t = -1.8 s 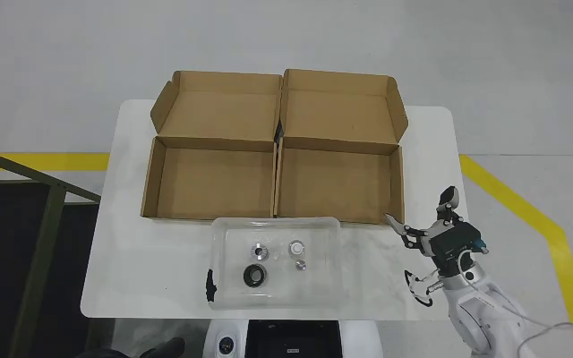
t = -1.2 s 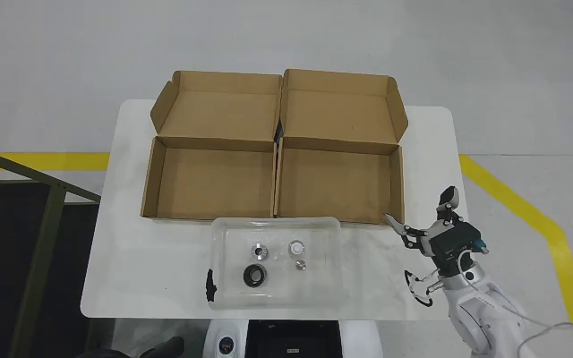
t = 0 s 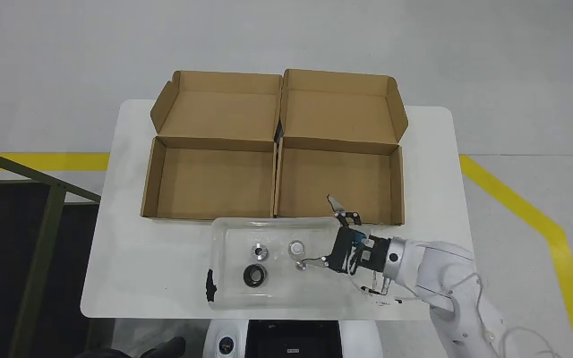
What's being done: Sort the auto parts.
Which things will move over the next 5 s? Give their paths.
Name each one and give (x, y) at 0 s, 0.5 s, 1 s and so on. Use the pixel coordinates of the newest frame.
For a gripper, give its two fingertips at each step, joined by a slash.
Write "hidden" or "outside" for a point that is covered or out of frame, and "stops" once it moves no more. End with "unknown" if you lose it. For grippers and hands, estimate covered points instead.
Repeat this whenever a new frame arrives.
white plastic bottle: (296, 249) (296, 249) (296, 249) (296, 249) (295, 249) (289, 248) (290, 226) (300, 191) (304, 174) (304, 166) (304, 165)
robot's right gripper: (303, 264)/(324, 200) (289, 285)/(299, 219) (290, 291)/(297, 227) (289, 279)/(297, 230) (287, 261)/(290, 243) (278, 257)/(281, 239) (276, 241)/(281, 220) (295, 199)/(302, 179) (300, 174)/(309, 157) (298, 168)/(306, 153) (297, 168)/(304, 155)

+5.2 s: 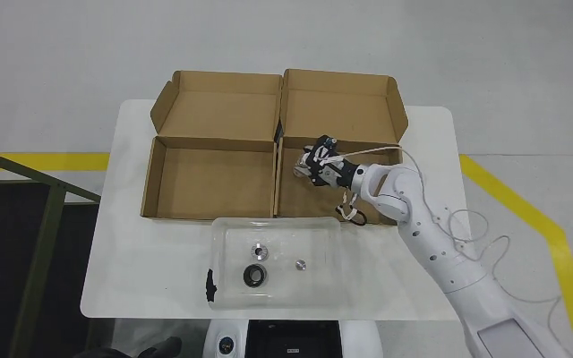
small silver-capped bottle: (301, 265) (301, 265) (301, 265) (301, 265) hidden hidden (301, 265) (300, 266) (289, 254) (279, 242) (282, 221)
robot's right gripper: (296, 167)/(304, 154) (288, 185)/(315, 136) (294, 221)/(317, 162) (297, 266)/(308, 202) (298, 294)/(300, 230) (299, 291)/(300, 232) (299, 281)/(298, 248) (297, 271)/(296, 261) (281, 266)/(281, 258) (270, 252)/(271, 243) (278, 224)/(281, 214)

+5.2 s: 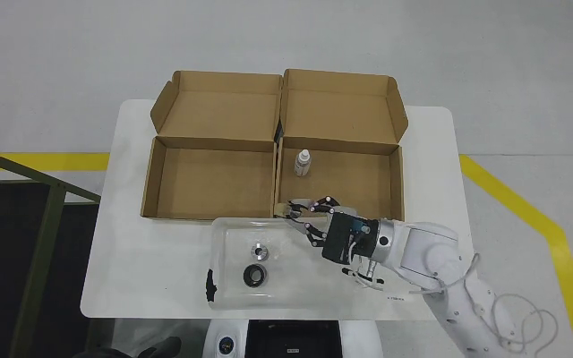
small silver-capped bottle: (286, 210) (293, 197) (294, 191) (297, 187) (306, 182) hidden hidden hidden hidden (322, 166) (322, 166)
robot's right gripper: (284, 215)/(287, 206) (291, 202)/(295, 192) (293, 195)/(297, 184) (295, 189)/(299, 180) (301, 186)/(304, 178) (318, 172)/(322, 165) (319, 169)/(322, 163) (316, 167)/(325, 151) (313, 182)/(322, 162) (281, 225)/(285, 202) (259, 258)/(260, 236)

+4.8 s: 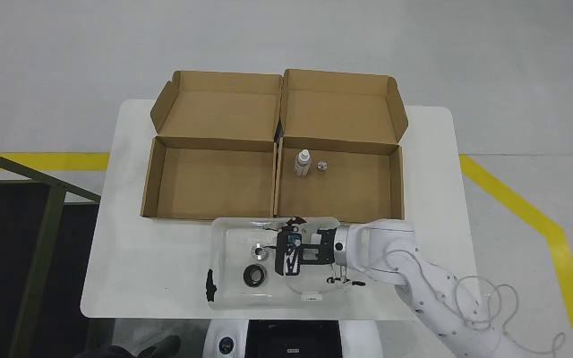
silver metal cylinder: (260, 251) (260, 251) (260, 251) (260, 251) hidden hidden (248, 249) (242, 241) (243, 231) (244, 219) (247, 202)
robot's right gripper: (265, 248)/(267, 226) (261, 259)/(262, 238) (265, 262)/(265, 241) (262, 263)/(262, 239) (256, 261)/(256, 236) (253, 258)/(253, 242) (240, 261)/(241, 242) (234, 253)/(235, 232) (234, 240)/(237, 219) (234, 228)/(240, 206) (236, 213)/(242, 193)

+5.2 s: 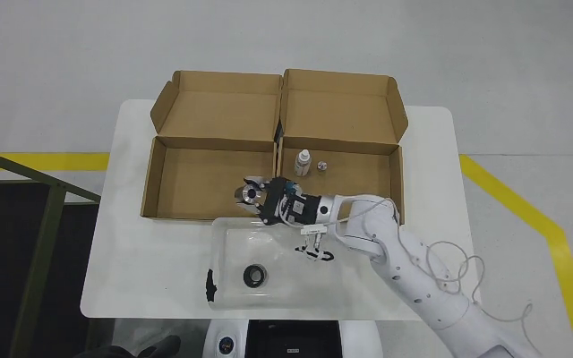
silver metal cylinder: (248, 194) (247, 177) (250, 171) hidden hidden hidden hidden hidden (254, 164) stops
robot's right gripper: (238, 202)/(245, 184) (238, 184)/(244, 168) (240, 176)/(246, 160) (243, 174)/(248, 159) (247, 170)/(251, 156) (246, 173)/(251, 152) (230, 173)/(237, 148) (224, 199)/(230, 169) (226, 243)/(229, 208) (244, 278)/(245, 240) (258, 296)/(256, 255)

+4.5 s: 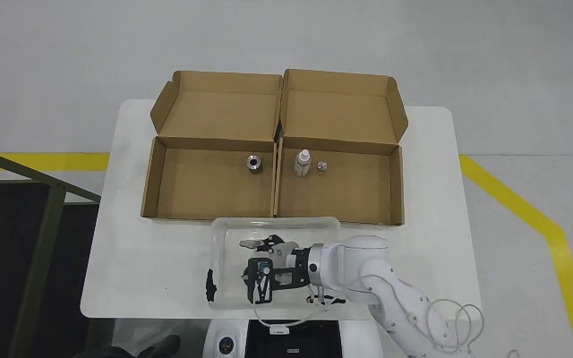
black bearing ring: (255, 276) (255, 276) (255, 276) (252, 274) (249, 263) (247, 248) (247, 224) (243, 206) (235, 191) (235, 187) (236, 183)
robot's right gripper: (244, 278)/(245, 240) (258, 296)/(256, 255) (257, 296)/(254, 252) (251, 288)/(249, 257) (243, 281)/(242, 255) (242, 262)/(243, 234) (241, 237)/(245, 207) (236, 220)/(241, 189) (227, 205)/(233, 176) (225, 197)/(230, 171) (231, 197)/(236, 173)

